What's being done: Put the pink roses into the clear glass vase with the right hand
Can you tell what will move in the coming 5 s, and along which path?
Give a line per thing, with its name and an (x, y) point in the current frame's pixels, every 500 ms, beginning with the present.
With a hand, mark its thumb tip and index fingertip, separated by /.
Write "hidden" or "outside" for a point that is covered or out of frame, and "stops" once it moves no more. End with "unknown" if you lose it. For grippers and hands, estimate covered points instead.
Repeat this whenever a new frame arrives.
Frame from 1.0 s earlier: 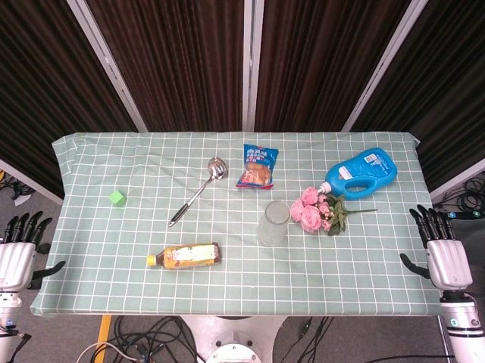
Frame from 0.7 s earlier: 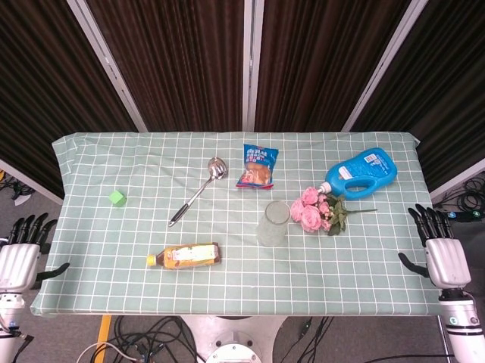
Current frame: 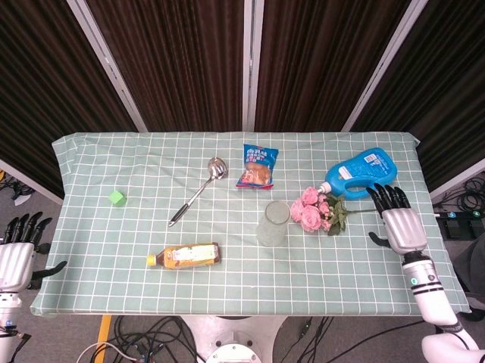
pink rose bouquet: (321, 211) (321, 211) (321, 211) (321, 211) (321, 214) (324, 218) (327, 208) (334, 175) (308, 184) (296, 190) (284, 194)
left robot hand: (66, 262)/(52, 219) (61, 262)/(45, 219) (58, 262)/(42, 219) (58, 264)/(43, 221) (56, 265)/(44, 221) (54, 265)/(43, 222) (53, 265)/(42, 222) (54, 265)/(44, 222) (52, 265)/(41, 222) (51, 265)/(39, 222) (48, 266)/(36, 222)
right robot hand: (369, 233)/(367, 188) (333, 229)/(324, 185) (326, 229)/(317, 189) (325, 228)/(318, 189) (322, 230)/(316, 197) (323, 227)/(319, 203) (328, 216)/(325, 192) (348, 191)/(346, 154) (322, 201)/(314, 168) (305, 209)/(293, 177) (291, 214)/(281, 182)

